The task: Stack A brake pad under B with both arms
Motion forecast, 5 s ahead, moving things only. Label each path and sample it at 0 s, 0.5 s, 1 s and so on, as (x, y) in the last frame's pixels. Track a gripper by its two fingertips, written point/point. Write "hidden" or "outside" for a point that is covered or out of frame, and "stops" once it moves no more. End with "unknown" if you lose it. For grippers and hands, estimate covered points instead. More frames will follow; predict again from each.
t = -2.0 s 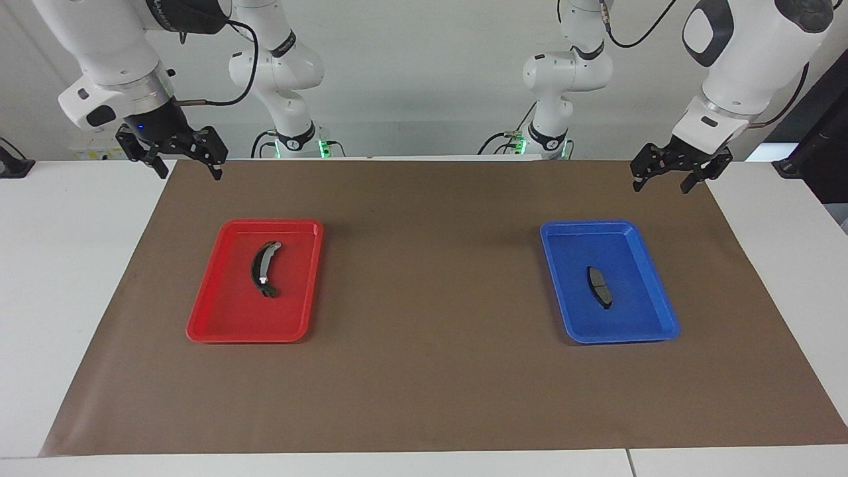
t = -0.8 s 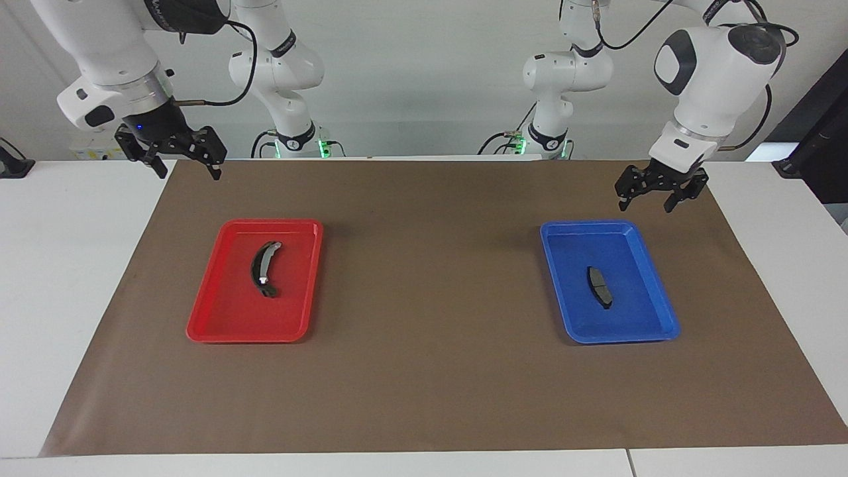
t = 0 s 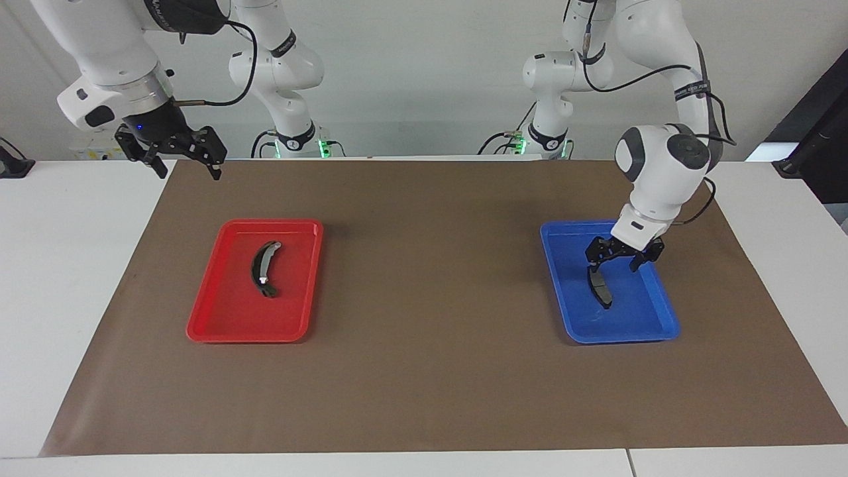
small dark brake pad: (599, 286) (599, 286) (599, 286) (600, 284) (575, 277) (518, 269) (472, 267) (462, 272) stops
robot's left gripper: (595, 271)/(631, 270) (584, 282)/(617, 281) (581, 281)/(613, 279) (588, 280)/(603, 279) (578, 264)/(594, 264) (502, 257)/(517, 260) (458, 265)/(472, 267) (453, 265)/(467, 267) (460, 255)/(495, 258) (545, 251)/(584, 254) (609, 224)/(649, 226)
robot's right gripper: (165, 174)/(215, 176) (165, 174)/(215, 176) (165, 174)/(215, 176) (165, 174)/(215, 176) (165, 174)/(215, 176) (163, 176)/(213, 178) (176, 208)/(224, 209) (215, 260)/(256, 258) (235, 266)/(273, 263) (241, 274)/(277, 270) (247, 274)/(275, 271)

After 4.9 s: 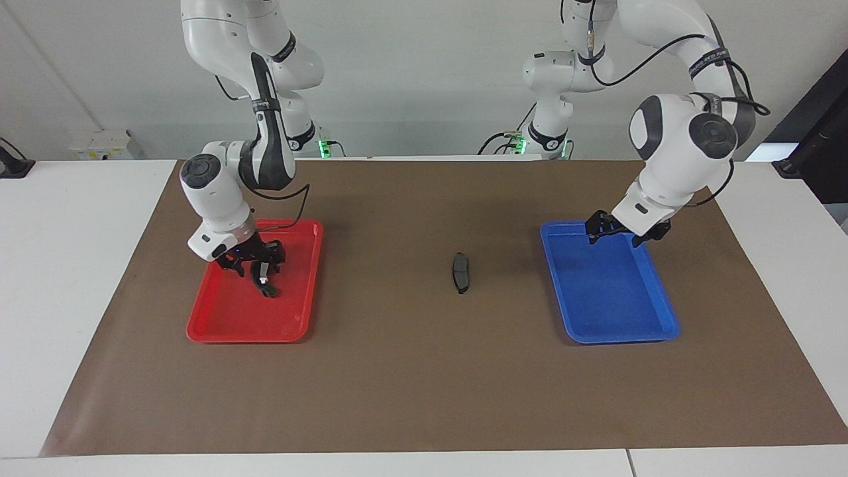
curved grey brake shoe: (265, 268) (266, 268) (266, 262) (331, 257) (396, 256) (439, 262) (454, 262) stops
robot's left gripper: (596, 239)/(635, 241) (623, 194)/(666, 196) (629, 186)/(672, 188) (633, 188)/(676, 189) (638, 194)/(681, 195) stops
robot's right gripper: (243, 275)/(276, 271) (254, 274)/(271, 272) (254, 269)/(271, 267) (311, 263)/(329, 261) (388, 259)/(406, 259) (428, 266)/(444, 266) (439, 270)/(455, 269) stops

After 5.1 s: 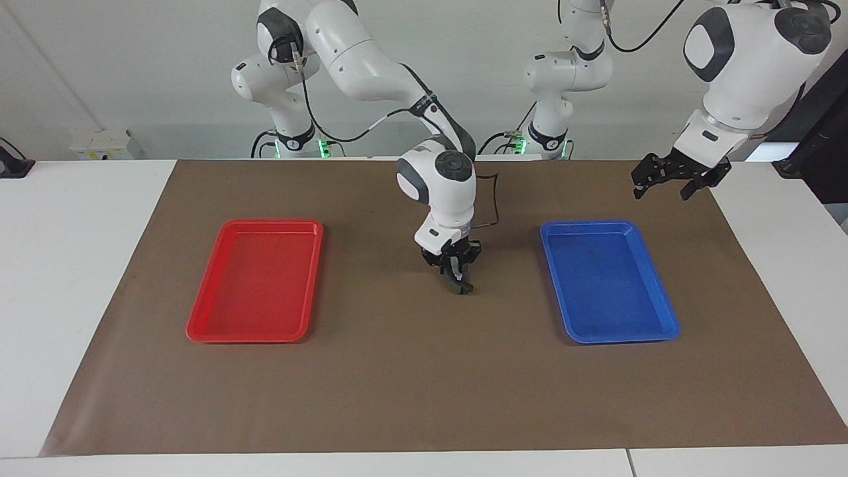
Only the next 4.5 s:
robot's right gripper: (442, 273)/(458, 272) (434, 272)/(468, 269) (378, 268)/(418, 270) (243, 247)/(289, 251) (187, 183)/(234, 188) (176, 169)/(223, 175) stops

